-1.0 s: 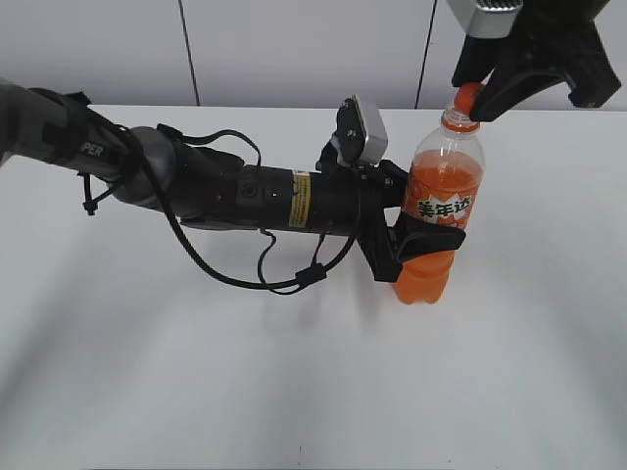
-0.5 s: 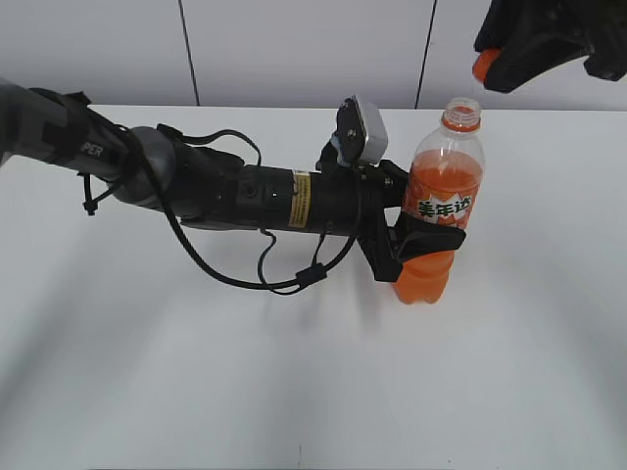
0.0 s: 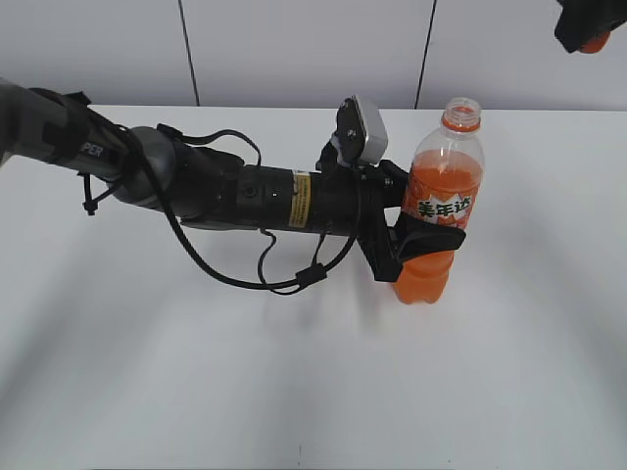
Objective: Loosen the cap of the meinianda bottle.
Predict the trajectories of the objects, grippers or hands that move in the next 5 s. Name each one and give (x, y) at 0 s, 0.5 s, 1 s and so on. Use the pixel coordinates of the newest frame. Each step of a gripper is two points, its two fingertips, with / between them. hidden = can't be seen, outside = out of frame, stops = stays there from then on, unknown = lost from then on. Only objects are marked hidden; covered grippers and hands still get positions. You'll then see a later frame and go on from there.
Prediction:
orange bottle cap: (593, 38) (584, 105) (575, 172) (566, 238) (566, 258) (548, 270) stops
robot's left gripper: (450, 206)/(462, 236) (450, 206)/(462, 236) (450, 206)/(462, 236) (450, 206)/(462, 236) (450, 206)/(462, 236) (450, 206)/(462, 236) (450, 206)/(462, 236) (449, 202)/(463, 247) (395, 215)/(399, 257) (310, 133)/(323, 172) (142, 44)/(183, 72)
robot's right gripper: (570, 46)/(596, 31) (622, 71)/outside (582, 202)/(609, 197) (554, 248)/(578, 245) (549, 269)/(572, 269) (535, 282)/(578, 280) (529, 273)/(582, 274) (541, 239)/(593, 239) (550, 211)/(604, 211) (554, 192)/(609, 190) (564, 152)/(618, 146)

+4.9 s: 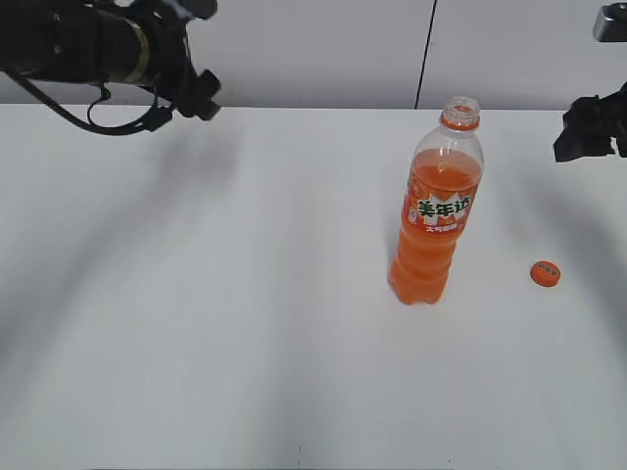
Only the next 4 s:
robot's left gripper: (181, 46)/(216, 81) (95, 103)/(137, 128) outside/(50, 194) outside outside outside stops
robot's right gripper: (562, 162)/(616, 157) (582, 122)/outside outside outside outside outside outside outside outside

